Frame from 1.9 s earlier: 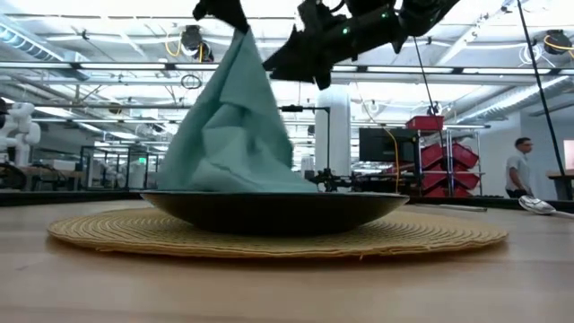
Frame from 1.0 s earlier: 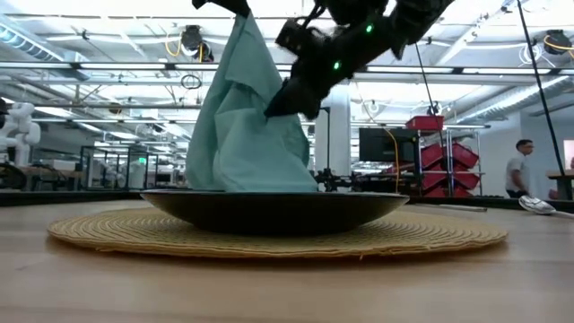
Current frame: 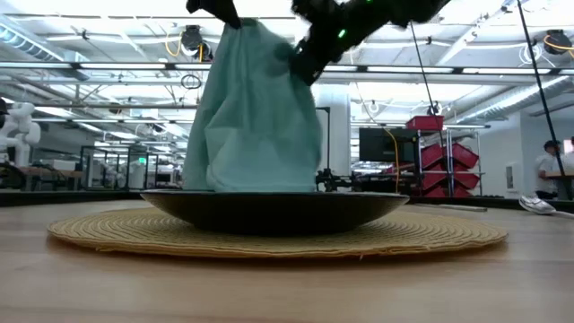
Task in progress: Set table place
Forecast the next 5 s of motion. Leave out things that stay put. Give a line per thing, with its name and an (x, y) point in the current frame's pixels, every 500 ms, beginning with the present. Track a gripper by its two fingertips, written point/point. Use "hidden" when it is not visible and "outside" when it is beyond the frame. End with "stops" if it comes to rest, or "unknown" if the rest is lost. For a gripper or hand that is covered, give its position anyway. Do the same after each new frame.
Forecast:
teal cloth napkin: (253, 124) (252, 133) (251, 140) (250, 140) (249, 140) (249, 140) (250, 141) (253, 141) (250, 143) stops
robot's left gripper: (239, 30)/(239, 30) (242, 37)/(242, 37) (249, 31)/(249, 31) (253, 30)/(253, 30) (257, 27)/(257, 27) (263, 21)/(263, 21) (255, 30)/(255, 30) (235, 46)/(235, 46) (239, 53)/(239, 53) (237, 54)/(237, 54) (227, 59)/(227, 59)
robot's right gripper: (295, 66)/(295, 66) (317, 52)/(318, 52) (265, 78)/(275, 85) (248, 64)/(266, 74) (249, 84)/(272, 87) (258, 93)/(280, 95) (267, 90)/(269, 90) (269, 83)/(270, 83) (263, 82)/(267, 82) (263, 85)/(269, 85) (261, 89)/(267, 89)

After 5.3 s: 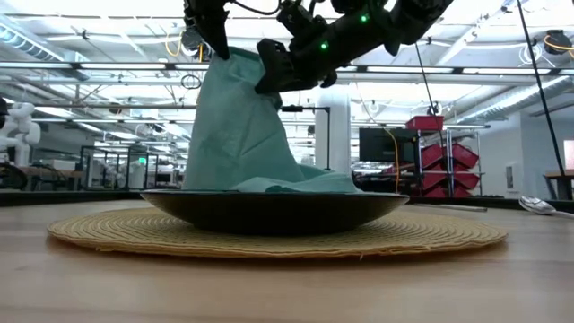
teal cloth napkin: (246, 144) (242, 149) (241, 151) (237, 153) (257, 144) (256, 144) (251, 147) stops
robot's left gripper: (227, 59)/(227, 59) (225, 72)/(225, 72) (226, 71)/(226, 71) (215, 73)/(215, 73) (225, 69)/(225, 69) (227, 68)/(227, 68) (227, 68)/(227, 68) (227, 68)/(227, 68) (229, 68)/(229, 68) (238, 63)/(238, 63) (237, 62)/(237, 62)
robot's right gripper: (258, 90)/(264, 90) (258, 92)/(266, 92) (270, 118)/(277, 118) (278, 128)/(278, 128) (286, 85)/(286, 85) (283, 87)/(284, 87) (288, 95)/(288, 95) (285, 93)/(285, 93) (265, 78)/(273, 86) (255, 92)/(267, 100) (268, 114)/(278, 117)

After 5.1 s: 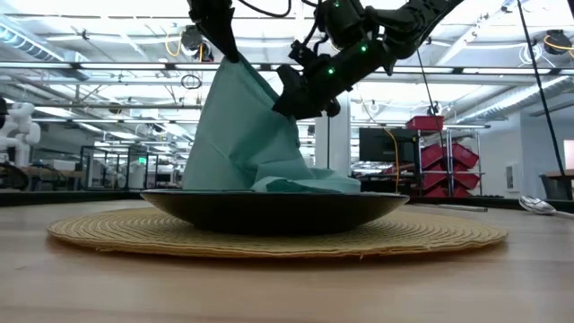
teal cloth napkin: (250, 148) (249, 148) (251, 145) (271, 159) (296, 167) stops
robot's left gripper: (237, 62)/(237, 62) (237, 62)/(237, 62) (237, 61)/(237, 61) (261, 100)/(261, 98) (256, 135)/(254, 135) (215, 166)/(213, 166) (211, 183)/(208, 184) (213, 193)/(210, 194) (217, 201)/(214, 201) (210, 201)/(210, 201) (198, 194)/(197, 194)
robot's right gripper: (270, 119)/(279, 121) (280, 129)/(287, 131) (292, 119)/(292, 119) (315, 76)/(315, 76) (343, 89)/(343, 89) (345, 92)/(345, 92) (343, 92)/(343, 92) stops

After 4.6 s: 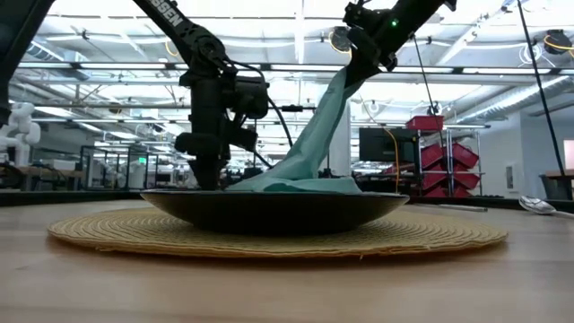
teal cloth napkin: (299, 168) (299, 168) (299, 168) (300, 168) (291, 166) (284, 160) (274, 159) (264, 159) (265, 145) (274, 121) (261, 83)
robot's left gripper: (210, 201)/(210, 201) (199, 194)/(198, 194) (211, 194)/(211, 195) (205, 208)/(205, 209) (196, 197)/(196, 197) (195, 115)/(195, 115) (207, 63)/(207, 63) (217, 89)/(217, 88) (214, 94)/(214, 94) (208, 14)/(208, 14) outside
robot's right gripper: (340, 89)/(340, 89) (341, 89)/(341, 89) (340, 89)/(340, 89) (341, 91)/(341, 91) (344, 94)/(344, 94) (356, 105)/(356, 105) (349, 100)/(349, 100) (349, 100)/(349, 100) (348, 100)/(348, 100) (341, 25)/(341, 25) outside

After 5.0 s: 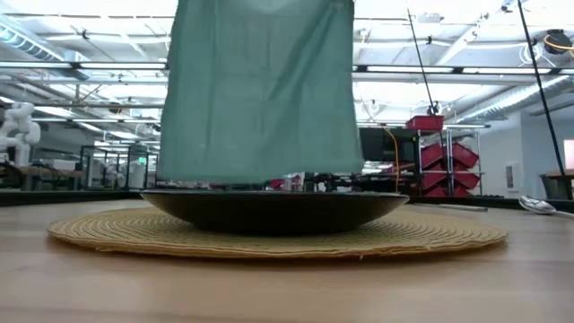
teal cloth napkin: (261, 83) (255, 109) (251, 121) (256, 99) (265, 56) (242, 74) (232, 105) (222, 137) (216, 141) (225, 146) (230, 157)
robot's left gripper: outside (170, 6)/(170, 6) (147, 20)/(147, 20) outside outside outside outside (161, 35)/(161, 35) (149, 48)/(149, 48) (149, 60)/(149, 60) (138, 101)/(138, 101)
robot's right gripper: outside (349, 21)/(349, 21) (377, 44)/(377, 44) outside outside outside (346, 60)/(346, 60) (331, 95)/(331, 95) (332, 110)/(332, 110) (330, 104)/(330, 104) (350, 118)/(350, 118)

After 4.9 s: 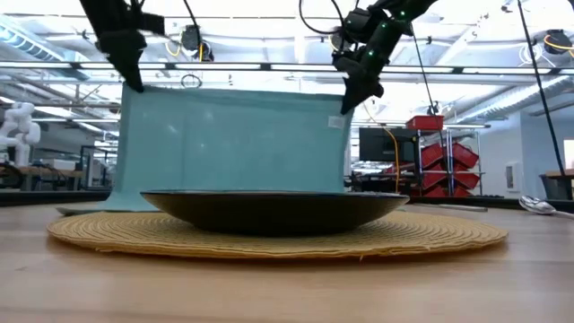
teal cloth napkin: (230, 156) (233, 161) (239, 174) (242, 184) (240, 186) (238, 185) (235, 180) (231, 175) stops
robot's left gripper: (141, 94)/(141, 94) (130, 106)/(130, 106) (134, 116)/(134, 116) (136, 134)/(136, 134) (124, 146)/(124, 146) (118, 147)/(118, 147) (143, 128)/(143, 128) (152, 118)/(152, 118) (152, 119)/(152, 119) (127, 131)/(127, 131) (133, 131)/(133, 131)
robot's right gripper: (345, 116)/(345, 116) (359, 122)/(359, 122) (375, 158)/(375, 158) (377, 169)/(377, 169) (383, 174)/(383, 174) (379, 177)/(379, 177) (349, 162)/(349, 162) (334, 124)/(334, 124) (339, 145)/(339, 145) (360, 169)/(360, 169) (341, 152)/(341, 152)

